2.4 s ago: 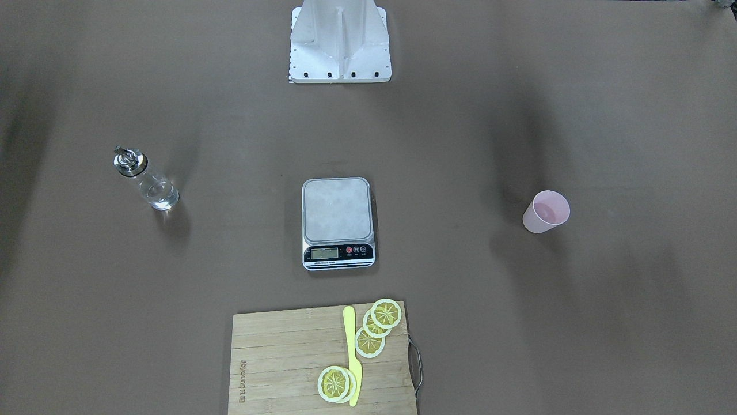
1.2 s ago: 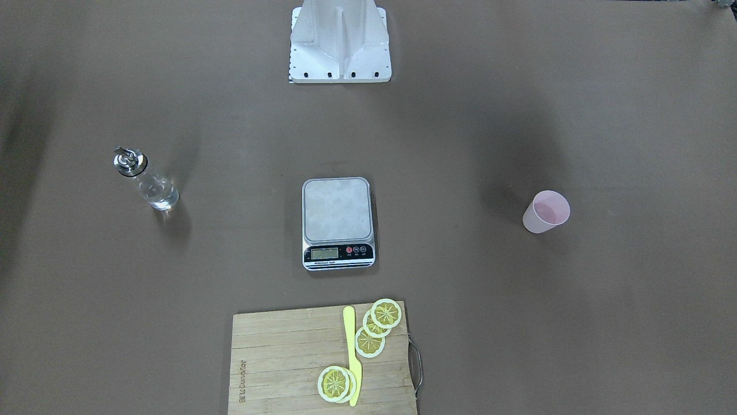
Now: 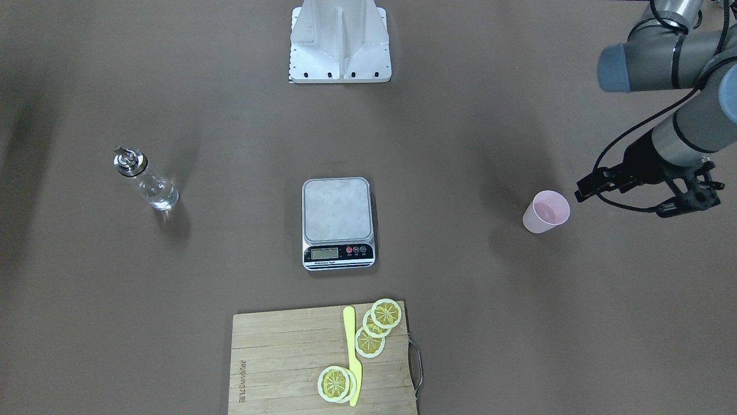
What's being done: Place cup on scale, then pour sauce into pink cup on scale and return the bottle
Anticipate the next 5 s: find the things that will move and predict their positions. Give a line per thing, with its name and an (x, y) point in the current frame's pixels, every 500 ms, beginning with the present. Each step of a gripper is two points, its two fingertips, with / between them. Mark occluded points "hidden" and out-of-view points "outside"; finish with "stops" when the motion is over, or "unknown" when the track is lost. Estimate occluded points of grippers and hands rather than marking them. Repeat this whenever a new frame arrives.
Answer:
pink plastic cup: (547, 212) (547, 212) (547, 212) (547, 212) (547, 212) (547, 212) (546, 212) (544, 211) (537, 209) (523, 205) (509, 201)
robot's left gripper: (619, 190)/(579, 198) (598, 200)/(560, 207) (594, 202)/(558, 208) (592, 203)/(558, 209) (586, 204)/(555, 209) (582, 202)/(553, 207) (572, 202)/(549, 206) (565, 205)/(553, 206) (559, 207)/(558, 207) (553, 203)/(552, 203) (532, 195)/(530, 195)
robot's right gripper: outside outside outside outside outside outside (8, 156)/outside (38, 170)/outside (81, 173)/(45, 208) (122, 168)/(91, 203) (134, 163)/(106, 198)

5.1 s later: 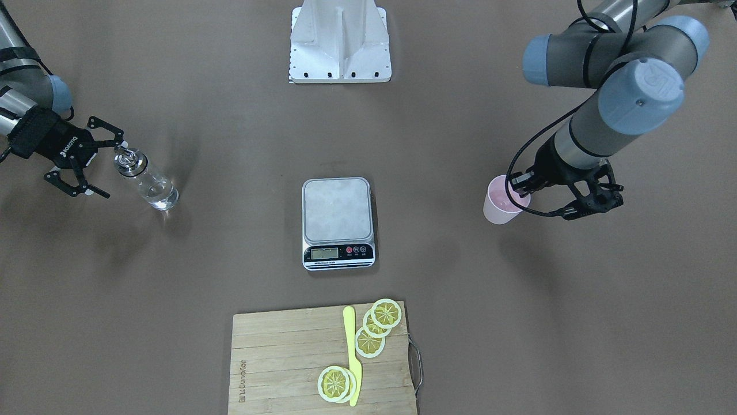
pink plastic cup: (506, 199) (457, 202) (411, 200) (365, 198) (336, 197) (333, 197) (329, 197) (326, 198) stops
clear glass bottle with metal spout: (149, 181) (149, 181) (149, 181) (149, 181) (148, 184) (147, 191) (146, 198) (153, 204) (175, 208) (197, 212) (217, 202)
robot's left gripper: (521, 193)/(520, 193) (474, 193)/(473, 193) (412, 193)/(411, 193) (362, 174)/(361, 175) (349, 187)/(348, 188) (346, 189)/(345, 189) (344, 188)/(343, 188) (340, 187)/(339, 187) (340, 189)/(337, 191) (363, 178)/(326, 192) (409, 159)/(366, 172)
robot's right gripper: (137, 161)/(109, 196) (150, 161)/(122, 195) (162, 165)/(134, 199) (165, 168)/(139, 201) (164, 174)/(142, 201) (163, 177)/(143, 201) (159, 184)/(138, 209) (170, 205)/(146, 230) (194, 203)/(169, 229) (215, 207)/(191, 232) (242, 212)/(218, 236)

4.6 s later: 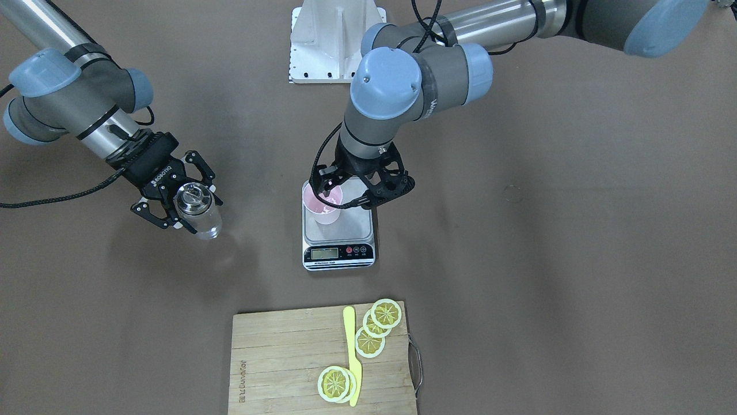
clear glass bottle with metal spout: (200, 212) (220, 200) (238, 189) (240, 185) (242, 182) (244, 181) (245, 181) (245, 182) (245, 182) (246, 180) (247, 176)
robot's left gripper: (368, 175)/(329, 190) (418, 157)/(374, 169) (478, 167)/(432, 178) (558, 187)/(510, 194) (637, 200)/(586, 206) (720, 201)/(668, 208) outside/(710, 195) outside/(722, 189) outside outside outside
robot's right gripper: (219, 209)/(195, 234) (246, 210)/(222, 234) (252, 189)/(228, 210) (253, 186)/(230, 204) (254, 183)/(231, 200) (255, 183)/(233, 199) (260, 186)/(238, 202) (269, 195)/(248, 210) (256, 189)/(234, 203) (252, 181)/(233, 195) (252, 175)/(233, 188)

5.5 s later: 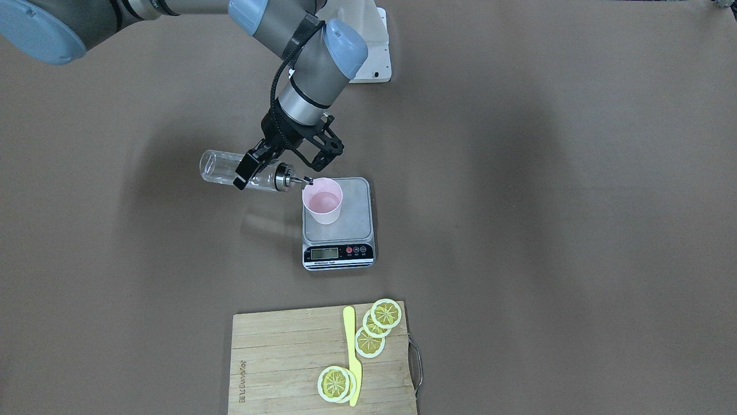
clear glass bottle with metal spout: (249, 172) (241, 167) (237, 164) (241, 163) (245, 163) (245, 159) (244, 155) (241, 153) (240, 149) (239, 145) (222, 152)
robot's right gripper: (254, 175)/(237, 188) (245, 170)/(227, 183) (240, 167)/(223, 179) (249, 170)/(233, 183) (248, 167)/(234, 180) (249, 164)/(236, 177) (245, 159)/(232, 171) (242, 157)/(230, 169) (250, 156)/(237, 168) (245, 151)/(228, 162) (230, 156)/(206, 169)

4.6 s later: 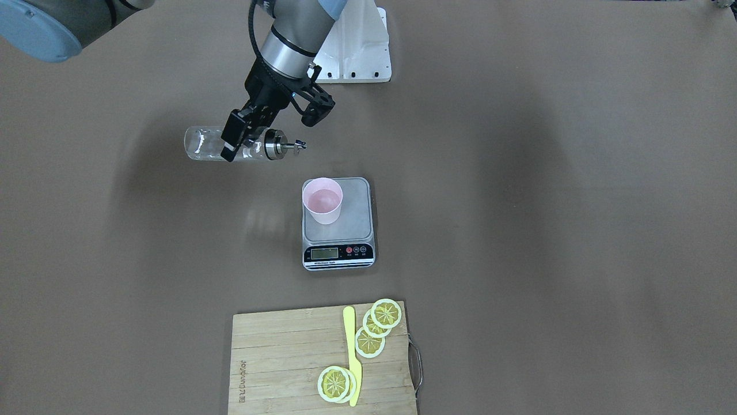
clear glass bottle with metal spout: (238, 144) (219, 154) (196, 164) (162, 175) (111, 190) (71, 200) (58, 198) (44, 196) (37, 197) stops
robot's right gripper: (244, 150)/(226, 161) (228, 158)/(203, 171) (215, 167)/(187, 184) (184, 177)/(153, 198) (130, 198)/(98, 223) (92, 194)/(61, 221) (76, 193)/(47, 219) (64, 188)/(37, 214) (56, 189)/(29, 214) stops

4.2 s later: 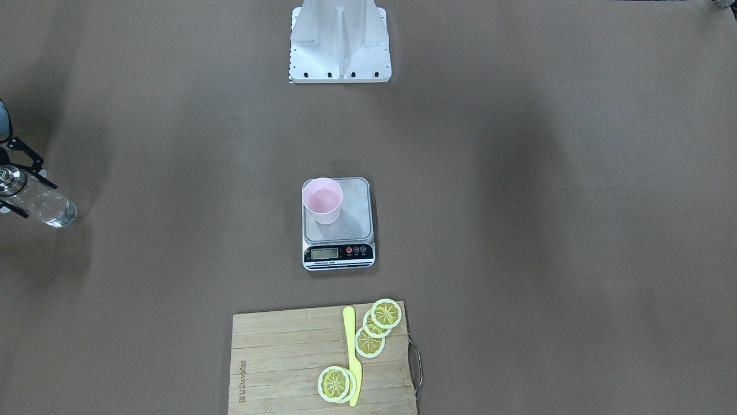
robot's right gripper: (54, 189)/(27, 214) (51, 191)/(24, 216) (53, 194)/(27, 218) (57, 195)/(32, 219) (60, 193)/(33, 219) (61, 186)/(26, 220) (60, 180)/(27, 215) (45, 174)/(13, 208) (3, 162)/outside outside outside

